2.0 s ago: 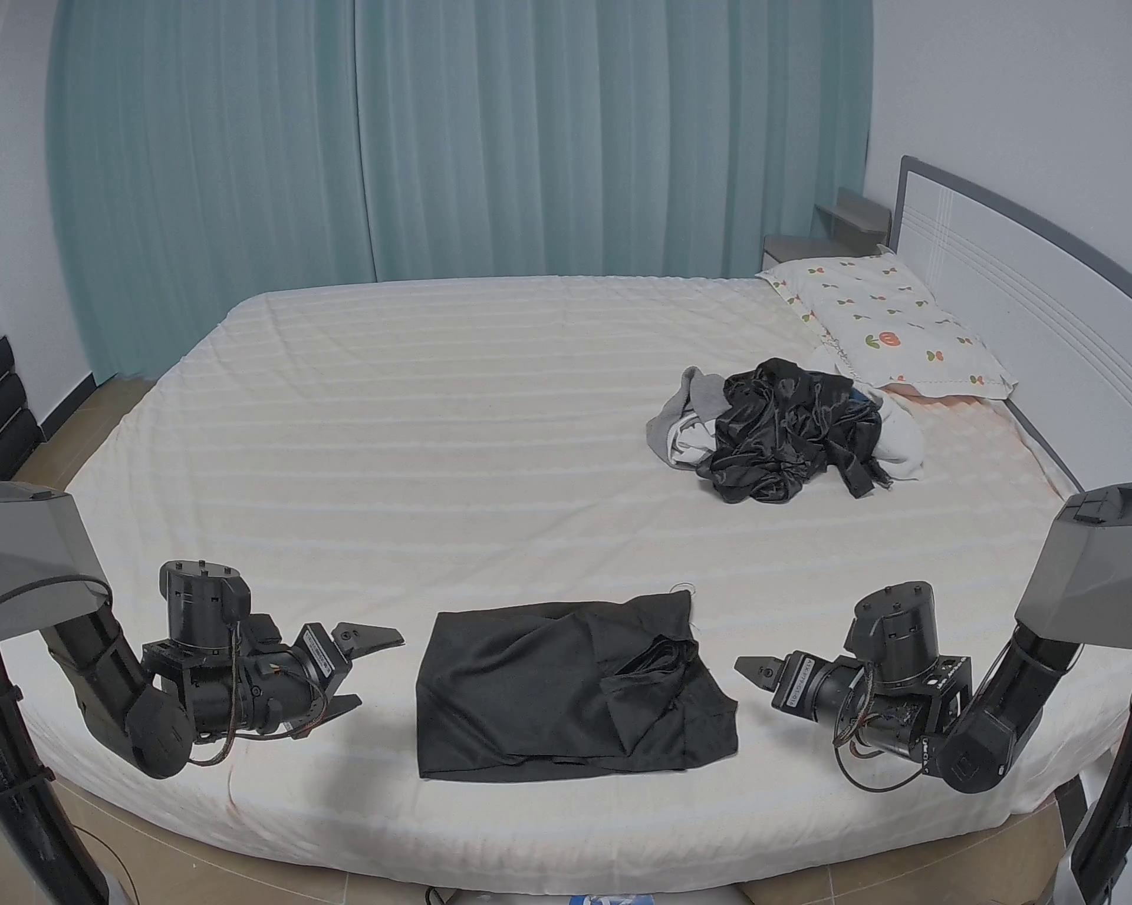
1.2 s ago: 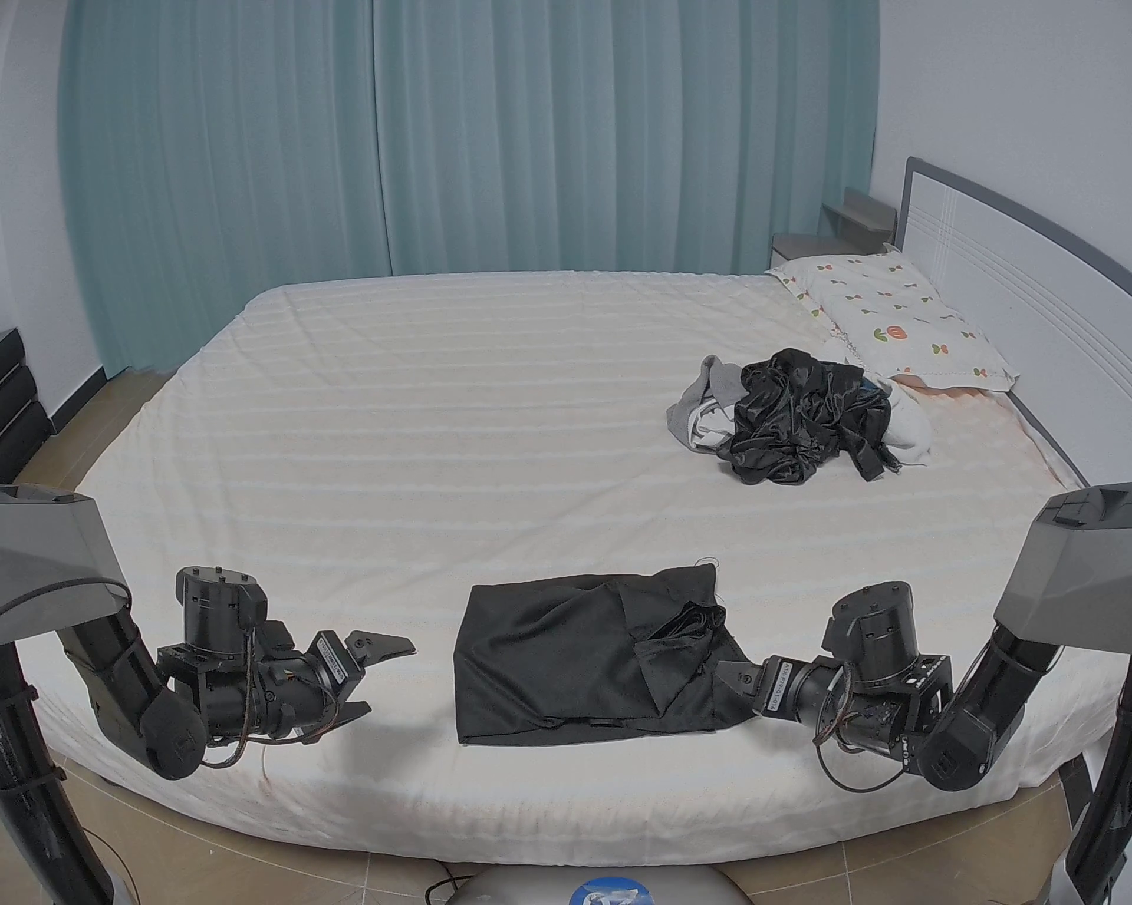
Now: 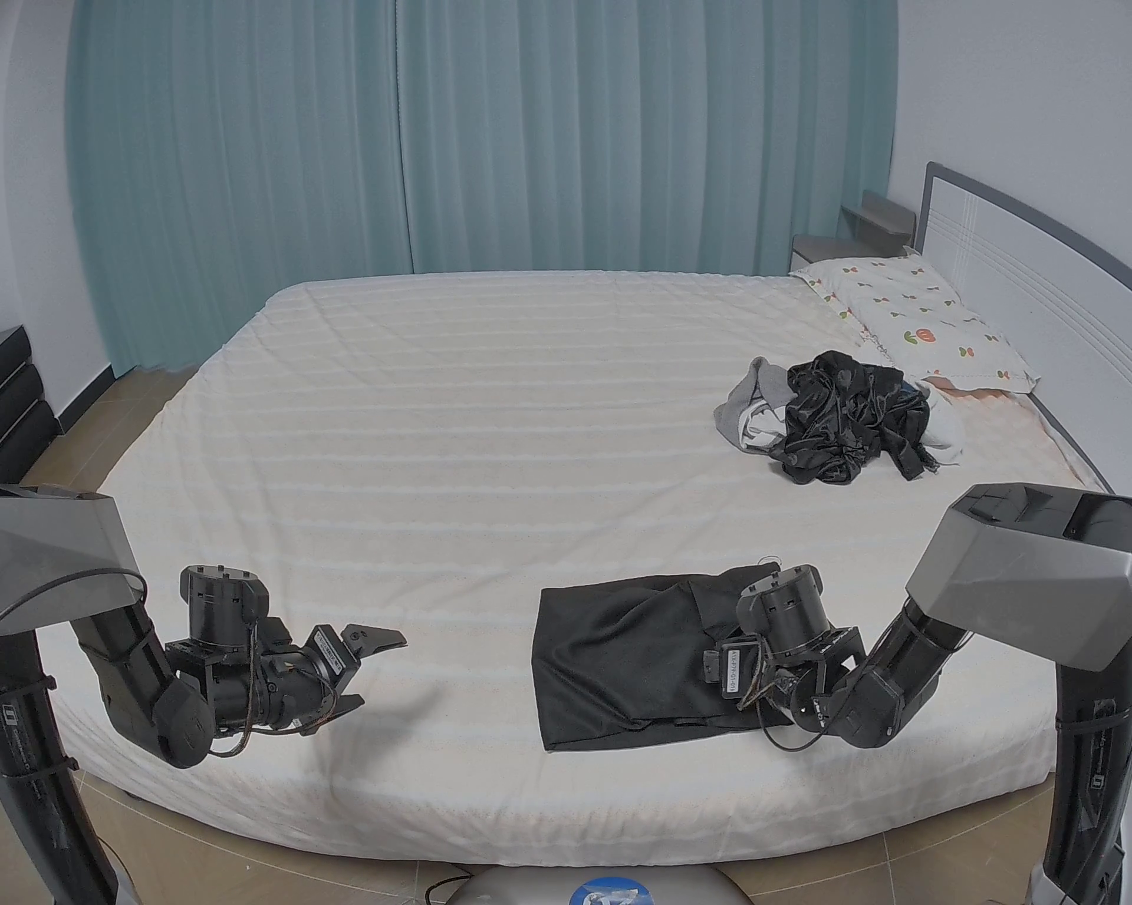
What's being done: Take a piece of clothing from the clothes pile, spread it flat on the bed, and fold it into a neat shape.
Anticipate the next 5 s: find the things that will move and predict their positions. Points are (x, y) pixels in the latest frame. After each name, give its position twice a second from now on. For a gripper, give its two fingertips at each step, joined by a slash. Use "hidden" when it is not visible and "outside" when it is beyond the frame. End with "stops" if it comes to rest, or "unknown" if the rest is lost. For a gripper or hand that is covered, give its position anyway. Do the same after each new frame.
black folded trousers: (669, 659) (670, 659) (674, 659) (677, 664) (681, 688) (683, 698) (684, 698) (686, 697) (686, 696) stops
robot's right gripper: (723, 645)/(804, 641) (779, 655)/(857, 655) (815, 667)/(889, 670) (804, 622)/(872, 641) (715, 638)/(774, 677) (696, 641)/(752, 684) (719, 581)/(768, 630) (765, 560)/(806, 612) (770, 566)/(818, 607) (797, 586)/(802, 589) (800, 585)/(815, 599)

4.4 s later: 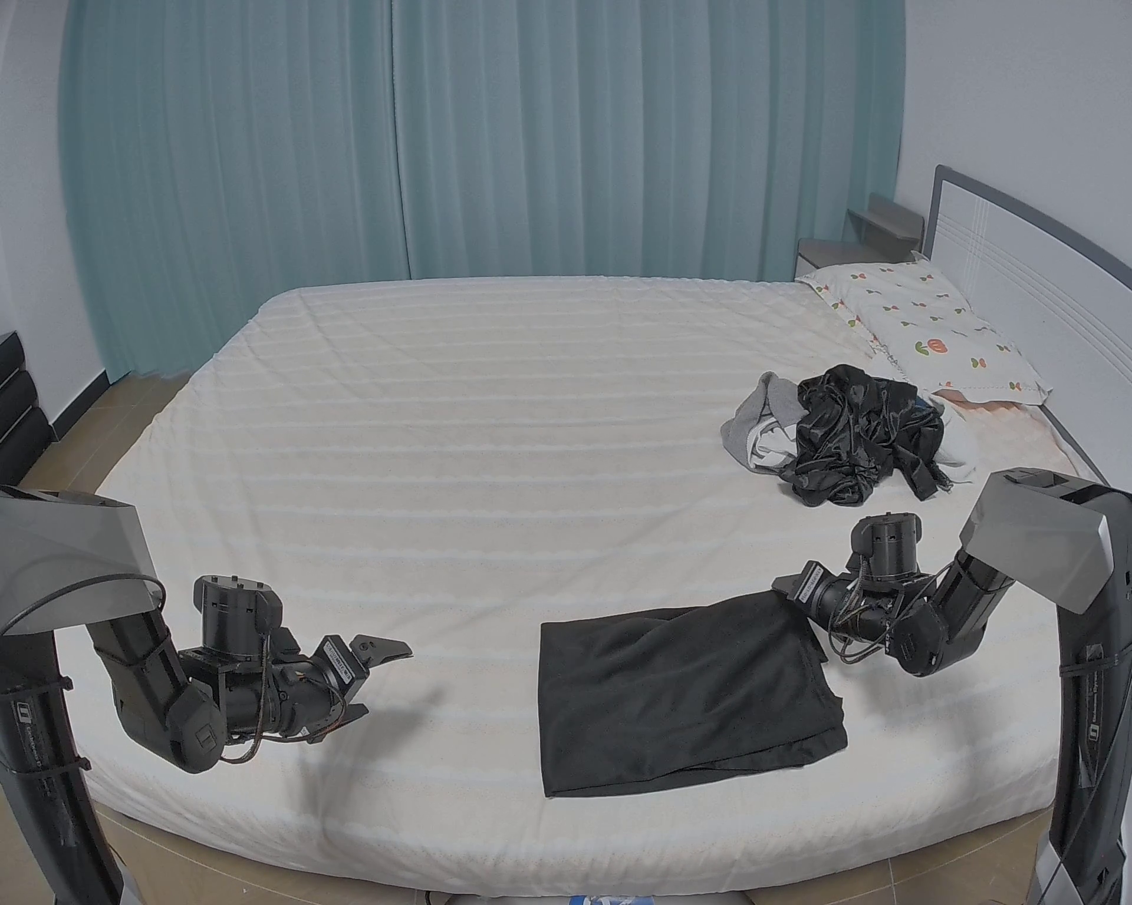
black folded trousers: (686, 696) (686, 689) (686, 681) (686, 674) stops
robot's right gripper: (787, 580)/(802, 593) (805, 591)/(810, 595) (791, 609)/(836, 645) (791, 646)/(836, 669) (821, 678)/(824, 679) (842, 690)/(845, 690) (849, 701)/(852, 701) (829, 670)/(875, 681) (804, 564)/(841, 599) (777, 554)/(813, 592) (800, 571)/(802, 574)

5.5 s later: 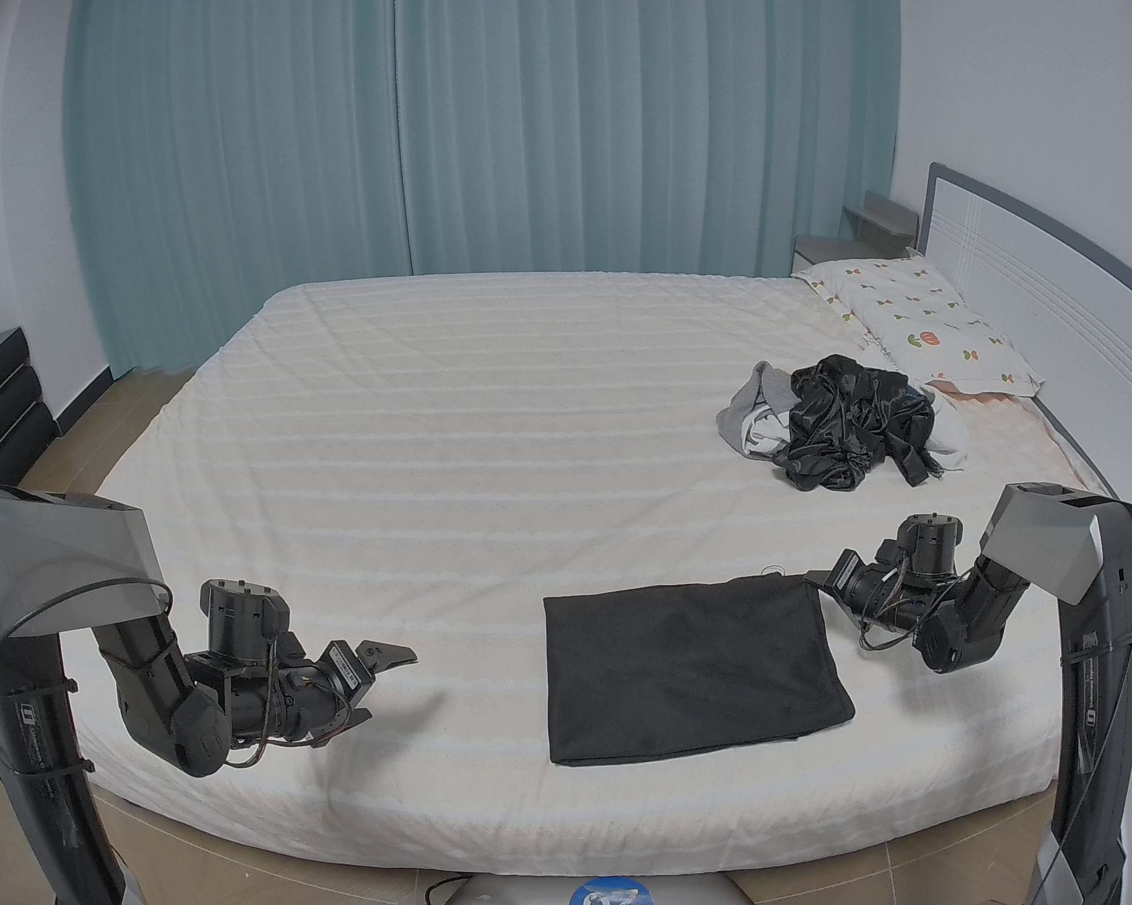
black folded trousers: (693, 670) (693, 670) (693, 670) (690, 655) (685, 647) (665, 646) (624, 653) stops
robot's left gripper: (370, 710)/(415, 655) (371, 710)/(415, 655) (374, 712)/(419, 657) (387, 717)/(437, 665) (405, 697)/(453, 641) (415, 684)/(462, 626) (421, 646)/(472, 593) (455, 644)/(510, 604) (465, 651)/(522, 617) (475, 654)/(532, 622) (491, 641)/(495, 639)
robot's right gripper: (810, 569)/(811, 572) (799, 551)/(826, 584) (826, 534)/(860, 578) (847, 556)/(878, 602) (844, 573)/(875, 618) (841, 575)/(873, 621) (836, 583)/(868, 628) (827, 592)/(859, 636) stops

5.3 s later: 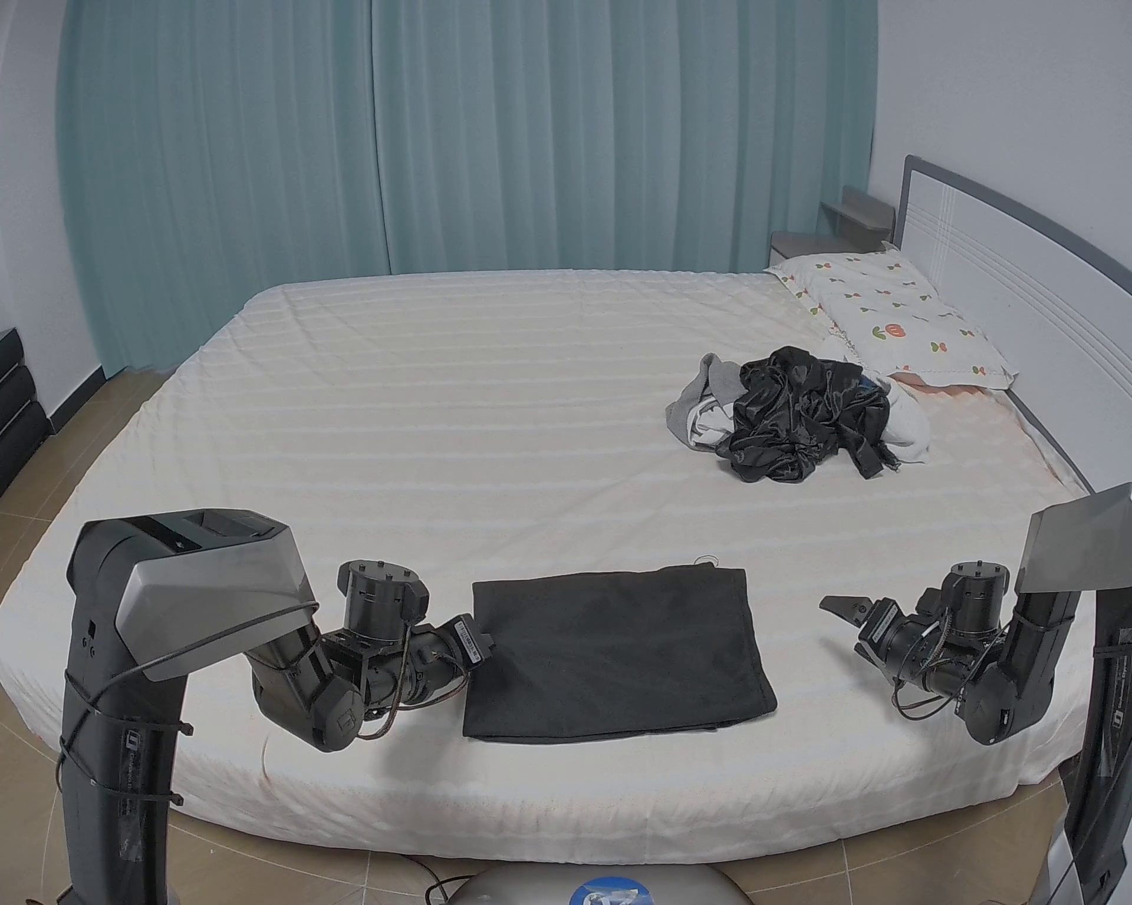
black folded trousers: (615, 654) (621, 655) (619, 661) (615, 667) (614, 673) (616, 679) (617, 688) stops
robot's left gripper: (486, 641)/(490, 638) (481, 638)/(485, 635) (477, 639)/(481, 637) (471, 646)/(475, 643) (469, 652)/(473, 649) (469, 659)/(473, 656) (471, 667)/(476, 665) (451, 663)/(513, 629) (472, 626)/(531, 590) (495, 615)/(498, 613) (482, 611)/(486, 608)

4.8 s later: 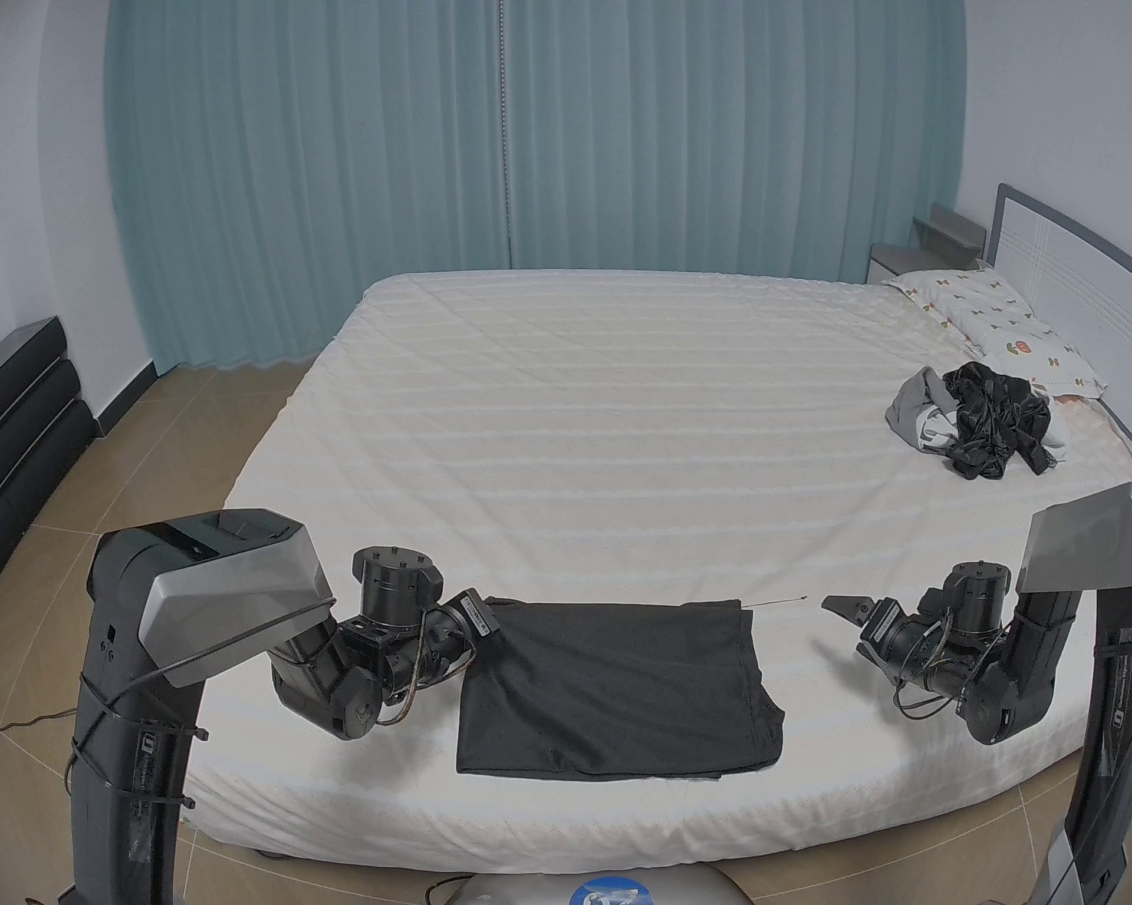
robot's left gripper: (484, 611)/(487, 609) (450, 628)/(501, 591) (380, 577)/(438, 527) (257, 517)/(323, 470) (88, 555)/(150, 533) (2, 675)/(61, 698) (6, 699)/(66, 727) (26, 719)/(91, 748) outside/(60, 725) outside/(60, 742) (54, 749)/(134, 797)
robot's right gripper: (828, 596)/(860, 640) (835, 575)/(866, 620) (898, 501)/(929, 547) (999, 490)/(1025, 530) (1078, 667)/(1100, 648) (1074, 761)/(1126, 709) (1062, 800)/(1118, 723) (1065, 766)/(1127, 711) (1064, 762)/(1124, 721) stops

